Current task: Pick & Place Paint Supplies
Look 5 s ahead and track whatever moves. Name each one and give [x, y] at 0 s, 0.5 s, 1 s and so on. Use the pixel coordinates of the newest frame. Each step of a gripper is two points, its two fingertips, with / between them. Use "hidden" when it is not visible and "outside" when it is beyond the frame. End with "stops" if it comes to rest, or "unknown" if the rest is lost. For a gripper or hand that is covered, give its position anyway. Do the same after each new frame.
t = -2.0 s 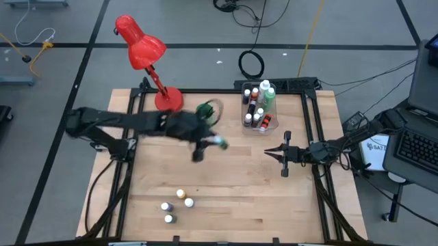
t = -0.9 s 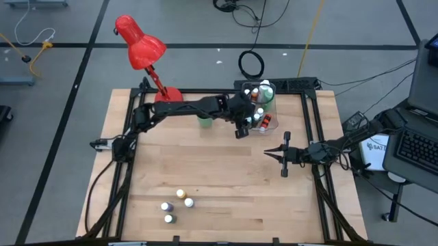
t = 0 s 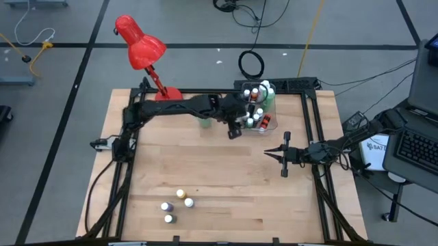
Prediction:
yellow paint bottle: [182, 195] [182, 195] [182, 195] [182, 195] hidden hidden [208, 179] [245, 131] [257, 120] [256, 123] [257, 124]
robot's left gripper: [239, 116]/[241, 124] [188, 144]/[186, 154] [180, 182]/[175, 192] [184, 185]/[178, 198] [184, 187]/[178, 199] [183, 190]/[180, 195] [193, 182]/[190, 186] [245, 118]/[245, 123] [256, 115]/[255, 119] [255, 118]/[254, 122] [252, 122]/[252, 125]

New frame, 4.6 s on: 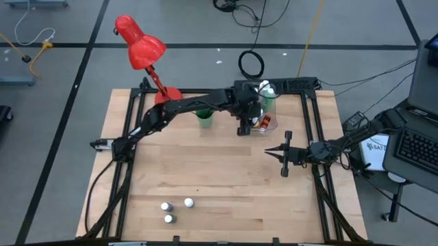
robot's left gripper: [254, 119]/[254, 123] [252, 122]/[252, 126] [245, 107]/[245, 119] [189, 134]/[189, 139] [176, 148]/[176, 148] [176, 143]/[176, 144] stops
robot's right gripper: [265, 151]/[265, 150] [265, 151]/[265, 149] [265, 151]/[265, 150] [265, 151]/[265, 150] [264, 154]/[264, 153] [259, 156]/[259, 155] [254, 151]/[254, 150] [219, 181]/[218, 179] [195, 201]/[188, 189] [190, 206]/[185, 194] [191, 208]/[186, 196]

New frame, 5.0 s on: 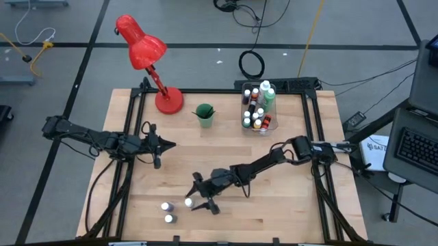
light blue paint bottle: [190, 203] [190, 203] [193, 196] [207, 162] [224, 132] [250, 118] [270, 107] [266, 109] stops
robot's right gripper: [191, 208]/[186, 196] [191, 207]/[186, 197] [190, 204]/[187, 199] [189, 184]/[187, 179] [229, 127]/[229, 121] [268, 99]/[271, 95] [271, 103]/[274, 101] [266, 106]/[269, 104] [264, 109]/[267, 106] [261, 108]/[266, 102] [270, 125]/[271, 121]

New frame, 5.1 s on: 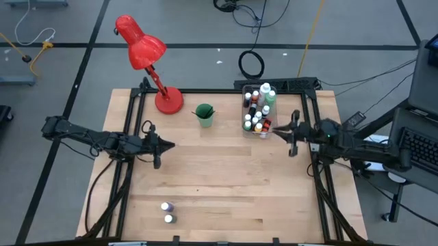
purple paint bottle: [168, 207] [168, 207] [168, 207] [168, 207] [168, 207] [168, 207] [169, 205] [182, 191] [232, 133] [267, 121] [262, 113]
robot's left gripper: [175, 144]/[176, 146] [174, 169]/[174, 169] [166, 194]/[163, 198] [172, 193]/[165, 208] [168, 197]/[161, 213] [172, 196]/[165, 213] [172, 200]/[166, 211] [185, 188]/[183, 193] [231, 129]/[231, 134] [270, 115]/[270, 119] [264, 106]/[265, 111]
robot's right gripper: [273, 129]/[273, 127] [270, 141]/[270, 140] [269, 142]/[269, 141] [269, 143]/[269, 142] [268, 143]/[268, 142] [268, 143]/[268, 142] [268, 143]/[268, 142] [269, 142]/[269, 141] [269, 143]/[269, 142] [277, 164]/[276, 163] [277, 166]/[277, 165]

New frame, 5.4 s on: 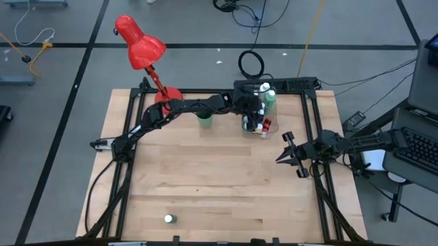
dark green paint bottle: [170, 219] [170, 219] [170, 219] [170, 219] [170, 219] [170, 219] [170, 219] [171, 218] [174, 215] [215, 158] [247, 119]
robot's left gripper: [262, 110]/[263, 114] [261, 104]/[263, 115] [205, 116]/[207, 129] [173, 171]/[171, 180] [167, 190]/[166, 191] [170, 201]/[166, 214] [174, 209]/[167, 226] [180, 209]/[174, 224] [180, 215]/[177, 220] [211, 146]/[211, 151] [258, 113]/[257, 118]
robot's right gripper: [276, 164]/[275, 162] [276, 164]/[275, 163] [276, 164]/[275, 163] [271, 156]/[271, 155] stops

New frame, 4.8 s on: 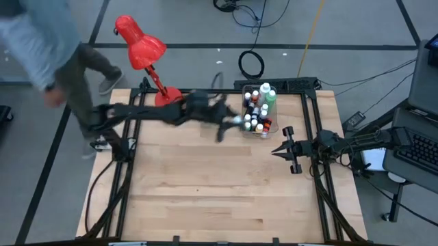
dark green paint bottle: [240, 123] [255, 112] [252, 102] [253, 97] [250, 102] [248, 106] stops
robot's left gripper: [243, 119]/[243, 124] [260, 106]/[259, 110] [256, 96]/[256, 101] [256, 92]/[255, 96] [252, 103]/[250, 107] [251, 102]/[249, 107] [250, 91]/[247, 100] [217, 115]/[216, 119] [173, 157]/[173, 158] [181, 154]/[181, 154] [180, 154]/[180, 154]
robot's right gripper: [272, 155]/[271, 154] [271, 157]/[270, 156] [269, 143]/[269, 142] [269, 144]/[269, 142] [268, 145]/[268, 143] [268, 145]/[268, 144] [268, 145]/[268, 144] [268, 146]/[268, 145] [266, 141]/[266, 140] [241, 112]/[245, 107] [237, 100]/[244, 93]

